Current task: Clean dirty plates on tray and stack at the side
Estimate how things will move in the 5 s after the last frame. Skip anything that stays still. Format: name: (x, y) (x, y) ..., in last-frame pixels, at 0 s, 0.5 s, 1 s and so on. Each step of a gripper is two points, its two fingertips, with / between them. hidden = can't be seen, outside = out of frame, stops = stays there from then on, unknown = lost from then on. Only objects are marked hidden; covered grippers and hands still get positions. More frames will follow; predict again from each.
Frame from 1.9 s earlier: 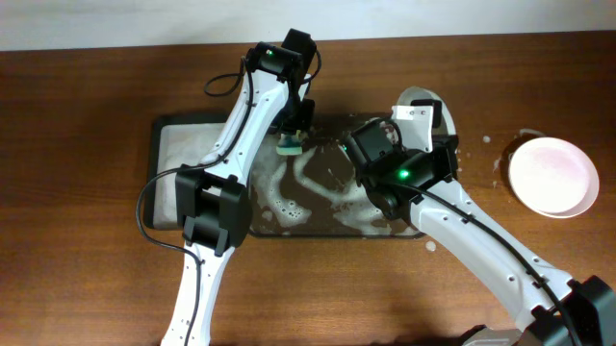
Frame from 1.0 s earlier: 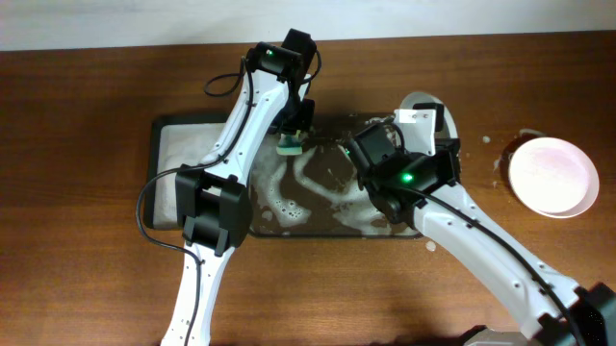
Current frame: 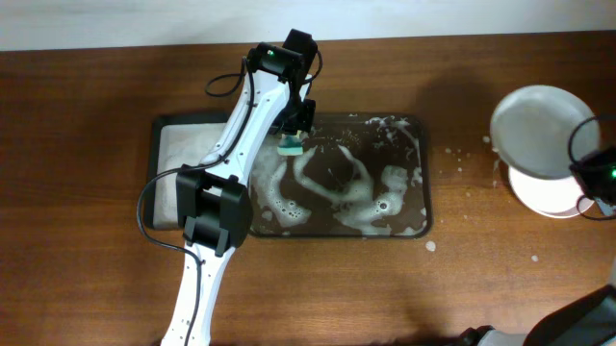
white plate: (544, 132) (562, 168) (554, 176) stops
green and yellow sponge: (290, 143) (292, 143) (294, 143) (266, 141) (239, 138) (221, 149) (212, 164) stops
robot's left gripper: (294, 131)/(294, 131) (296, 132)/(296, 132) (299, 132)/(299, 132) (296, 137)/(296, 137) (251, 125)/(251, 125) (208, 153)/(208, 153) (208, 157)/(213, 157) (191, 163)/(226, 161) (156, 114)/(209, 108) stops
robot's right gripper: (581, 167)/(581, 167) (594, 199)/(594, 200) (586, 203)/(591, 211) (537, 151)/(548, 165) (474, 134)/(493, 146) (465, 133)/(489, 145) (466, 135)/(492, 147) (467, 138)/(491, 150) (490, 114)/(521, 123) (522, 154)/(599, 153) (505, 214)/(576, 221)

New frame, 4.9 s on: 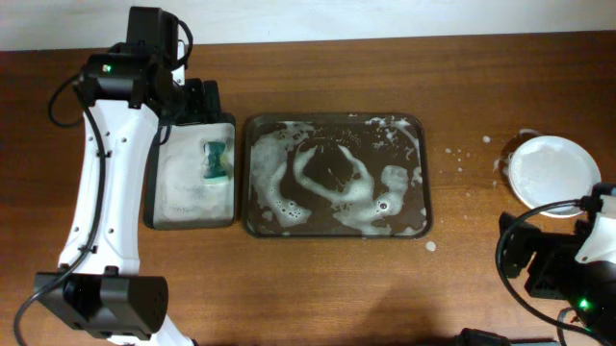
robot's left gripper: (159, 116)/(213, 109) (160, 116)/(213, 109) (160, 116)/(214, 109) (160, 116)/(214, 109) (160, 116)/(214, 110) (160, 117)/(214, 111) (168, 90)/(221, 84) (134, 139)/(190, 129) (145, 204)/(196, 197) (143, 216)/(196, 210) (150, 222)/(201, 218)
robot's right gripper: (504, 212)/(574, 218) (479, 162)/(542, 159) (437, 203)/(490, 195) (431, 205)/(483, 197) (425, 212)/(475, 205) stops

